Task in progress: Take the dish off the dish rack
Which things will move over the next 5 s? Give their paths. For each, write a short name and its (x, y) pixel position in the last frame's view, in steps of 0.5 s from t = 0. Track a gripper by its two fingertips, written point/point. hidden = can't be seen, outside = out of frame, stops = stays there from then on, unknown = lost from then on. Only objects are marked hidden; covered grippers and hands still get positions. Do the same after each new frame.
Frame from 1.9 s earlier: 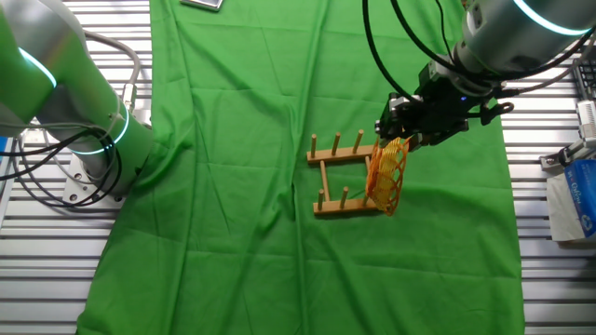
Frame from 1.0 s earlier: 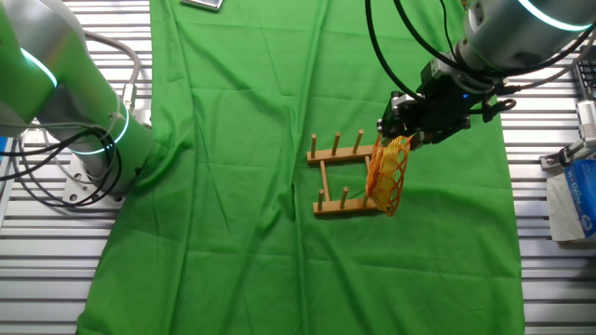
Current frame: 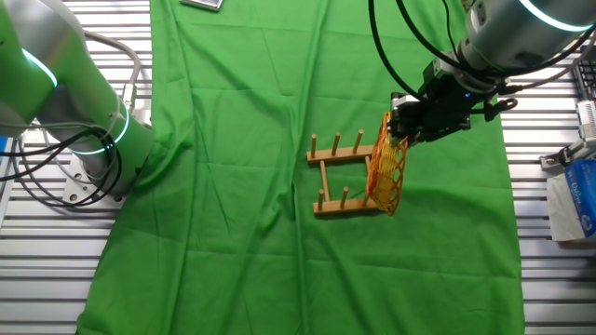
orange wicker dish: (387, 165) (389, 164) (390, 163) (391, 163) (392, 161) (398, 160) (403, 159) (403, 159) (404, 158) (405, 155) (406, 152)
wooden dish rack: (348, 175) (350, 176) (353, 177) (355, 177) (358, 177) (368, 178) (374, 180) stops
gripper: (393, 142)/(407, 144) (398, 143)/(402, 143) (395, 143)/(400, 143) (395, 142)/(399, 143) (394, 143)/(398, 144) (396, 142)/(400, 143) (394, 142)/(398, 143) (395, 142)/(399, 143) (395, 142)/(399, 143) (397, 134)/(399, 134) (399, 132)/(401, 132)

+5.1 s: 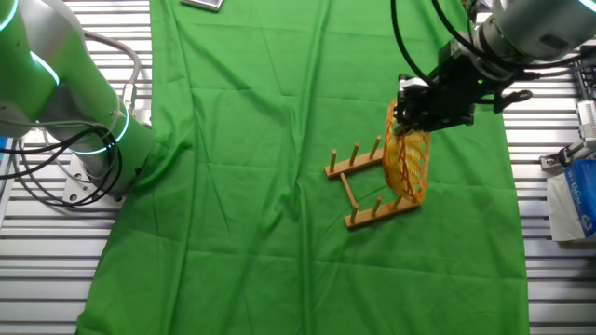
orange wicker dish: (406, 152) (408, 145) (412, 137) (419, 126) (426, 116) (430, 111) (430, 111) (432, 109) (428, 91) (427, 81) (426, 72)
gripper: (398, 132)/(400, 132) (399, 123)/(401, 124) (403, 114)/(405, 115) (410, 102)/(412, 103) (418, 93)/(420, 94) (421, 88)/(423, 89) (420, 89)/(422, 90) (420, 89)/(422, 90) (418, 75)/(420, 75) (413, 53)/(415, 54) (410, 46)/(412, 47)

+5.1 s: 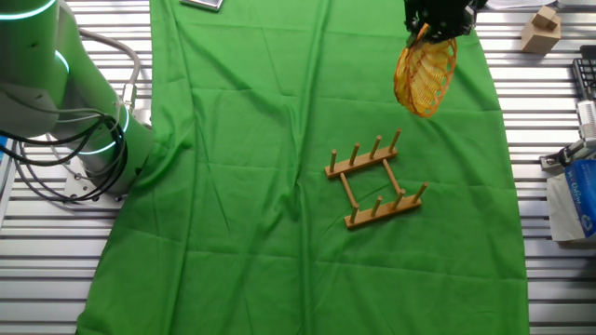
orange wicker dish: (426, 70) (422, 65) (408, 59) (407, 56) (407, 57) (405, 55) (404, 53) (401, 52) (397, 51) (394, 52) (391, 55)
gripper: (410, 46)/(412, 47) (410, 47)/(412, 48) (391, 34)/(392, 35) (390, 32)/(391, 33) (387, 32)/(389, 34) (387, 32)/(389, 33) (387, 30)/(389, 31) (381, 29)/(382, 30) stops

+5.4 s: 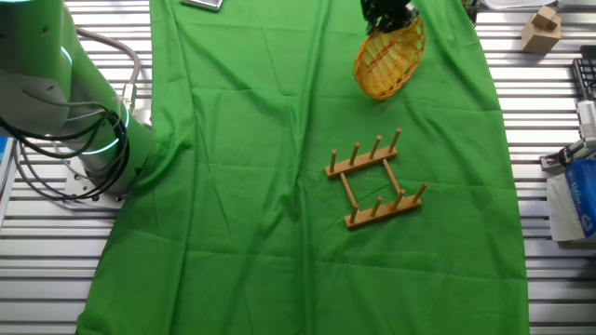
orange wicker dish: (389, 57) (386, 58) (381, 60) (369, 56) (361, 54) stops
gripper: (369, 35)/(371, 36) (366, 36)/(368, 37) (364, 35)/(370, 38) (356, 29)/(378, 43) (356, 35)/(378, 48) (364, 47)/(378, 55) (369, 53)/(370, 53) (369, 53)/(369, 53) (369, 53)/(369, 53) (374, 54)/(374, 54) (398, 75)/(398, 75)

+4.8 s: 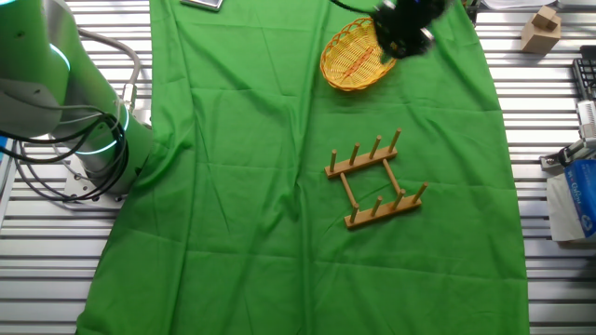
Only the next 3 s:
gripper: (386, 63)/(386, 63) (408, 88)/(408, 88) (410, 90)/(410, 90) (410, 90)/(410, 90) (408, 92)/(408, 92) (429, 104)/(429, 104) (420, 106)/(420, 106)

